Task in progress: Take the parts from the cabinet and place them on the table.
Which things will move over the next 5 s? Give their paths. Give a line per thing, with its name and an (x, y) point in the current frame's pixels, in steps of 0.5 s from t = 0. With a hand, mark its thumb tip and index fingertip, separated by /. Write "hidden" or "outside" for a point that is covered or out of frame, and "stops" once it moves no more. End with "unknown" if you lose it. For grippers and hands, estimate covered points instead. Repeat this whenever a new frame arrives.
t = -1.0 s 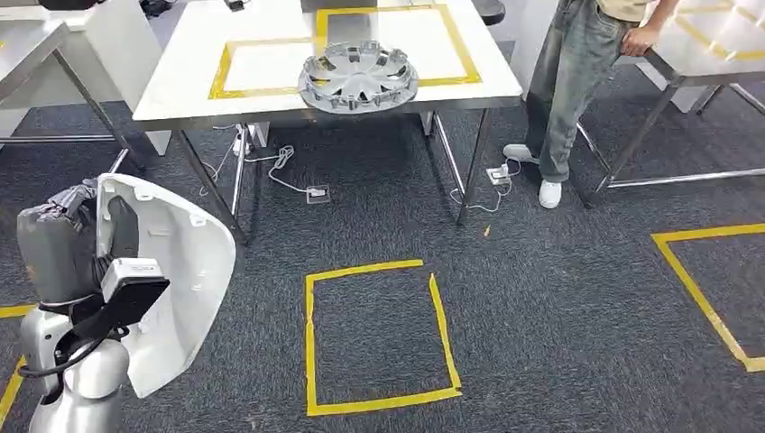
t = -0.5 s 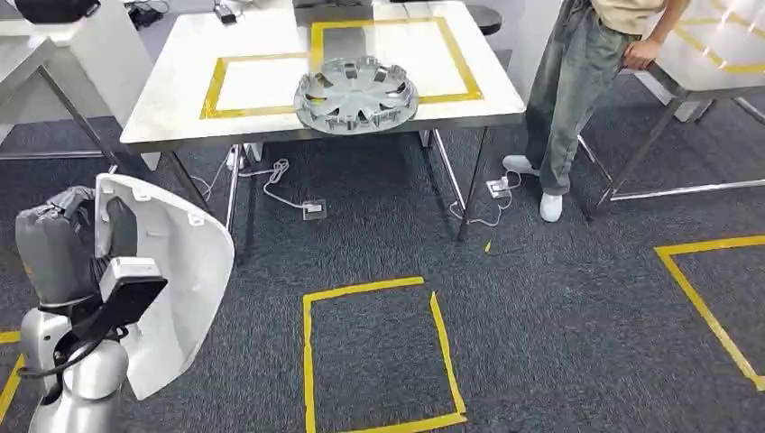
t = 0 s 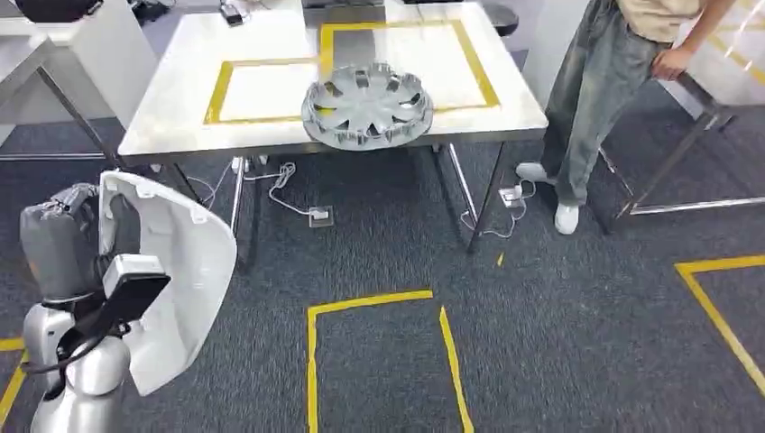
white plastic mirror cover: (164, 276) (138, 242) (113, 208) (94, 197) (77, 193) (75, 197) (96, 187) (177, 222) (251, 222) (260, 221) (242, 203)
left robot hand: (119, 197)/(99, 189) (88, 161)/(64, 154) (56, 126)/(29, 118) (38, 118)/(14, 108) (23, 117)/(5, 104) (18, 116)/(1, 108) (45, 110)/(26, 103) (159, 154)/(134, 123) (191, 175)/(126, 105) stops
human hand on the right: (657, 60)/(654, 74) (677, 76)/(673, 90) (697, 91)/(692, 107) (722, 119)/(718, 134) (749, 150)/(747, 163) (761, 171)/(759, 183) outside outside outside outside (741, 161)/(736, 178)

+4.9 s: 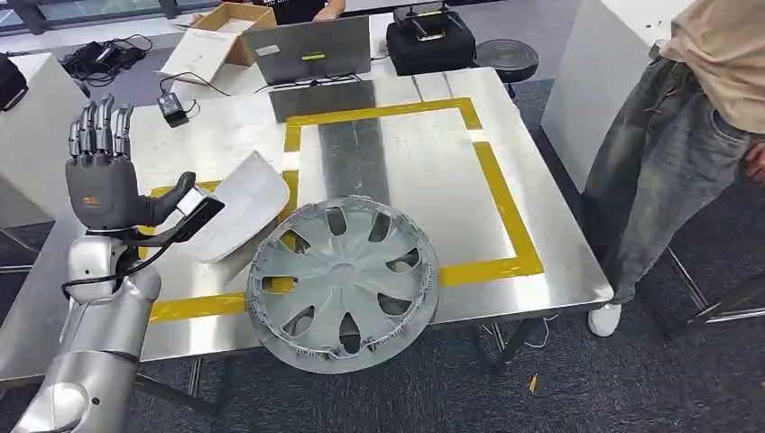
white plastic mirror cover: (237, 209) (255, 179) (264, 155) (280, 132) (277, 116) (290, 92) (285, 69) (288, 63) (295, 63) stops
left robot hand: (190, 175)/(127, 106) (186, 171)/(123, 100) (180, 172)/(118, 104) (173, 175)/(111, 109) (174, 181)/(113, 115) (163, 188)/(100, 124) (178, 213)/(123, 154) (188, 263)/(150, 218) (183, 304)/(154, 272) outside outside
human hand on the right: (749, 155)/(746, 173) (706, 177)/(699, 192) (678, 185)/(671, 196) (675, 182)/(668, 194) (571, 110)/(568, 122) (541, 80)/(540, 92) (537, 56)/(534, 70) (533, 51)/(531, 66) (540, 53)/(538, 68) (544, 47)/(542, 64) (546, 44)/(544, 61)
human hand on the left: outside outside (613, 104)/(602, 117) (588, 89)/(576, 100) (520, 57)/(513, 67) (501, 31)/(496, 42) outside (501, 7)/(492, 11) (485, 18)/(475, 25) (432, 29)/(422, 38) (400, 36)/(390, 47)

